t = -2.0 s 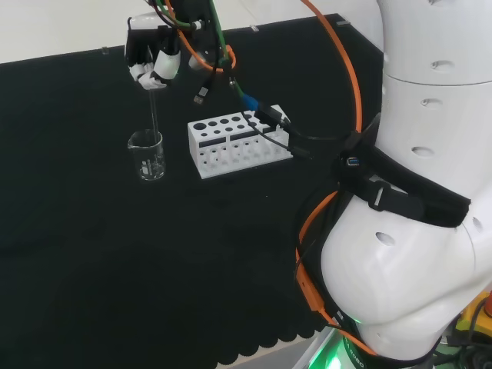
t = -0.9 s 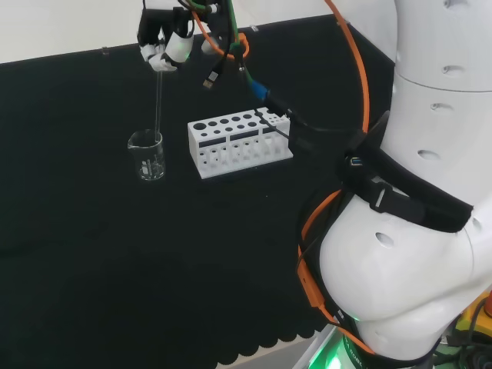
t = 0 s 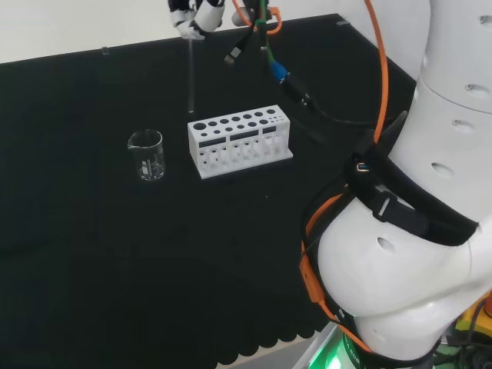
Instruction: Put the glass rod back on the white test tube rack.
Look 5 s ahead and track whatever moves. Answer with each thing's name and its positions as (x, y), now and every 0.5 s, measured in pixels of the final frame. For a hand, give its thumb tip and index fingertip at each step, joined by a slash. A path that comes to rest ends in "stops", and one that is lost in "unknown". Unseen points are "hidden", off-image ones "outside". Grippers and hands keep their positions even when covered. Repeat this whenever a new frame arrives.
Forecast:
clear glass rod: (191, 59) (215, 55) (238, 51) (259, 47) (267, 46) (278, 51) (278, 54) (275, 57) (271, 59) (268, 61) (269, 63)
five-fingered robot hand: (185, 35)/(186, 24) (210, 32)/(212, 21) (235, 28)/(237, 18) (257, 25)/(259, 15) (263, 22)/(266, 14) (274, 26)/(277, 17) (273, 29)/(277, 20) (271, 32)/(274, 22) (267, 34)/(271, 24) (264, 37)/(267, 27) (265, 39)/(268, 29)

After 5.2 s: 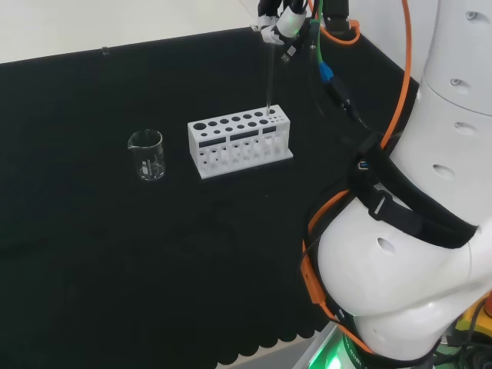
clear glass rod: (271, 64) (268, 66) (270, 69) (268, 75) (267, 86) (263, 93) (264, 97) stops
five-fingered robot hand: (267, 40)/(270, 29) (263, 42)/(266, 31) (266, 45)/(269, 35) (264, 51)/(268, 41) (262, 60)/(265, 51) (258, 66)/(260, 57) (259, 69)/(261, 60) (271, 69)/(273, 60) (267, 70)/(270, 61) stops

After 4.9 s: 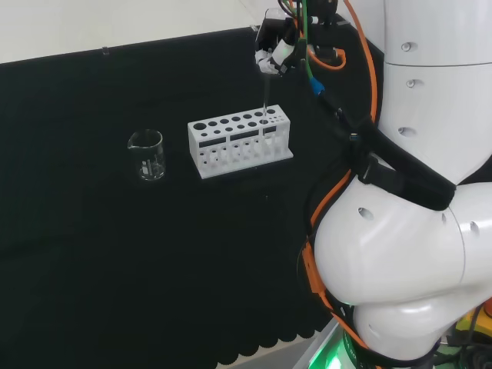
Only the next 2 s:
five-fingered robot hand: (264, 70)/(266, 61) (267, 70)/(267, 58) (272, 68)/(268, 54) (280, 62)/(275, 48) (289, 54)/(286, 40)

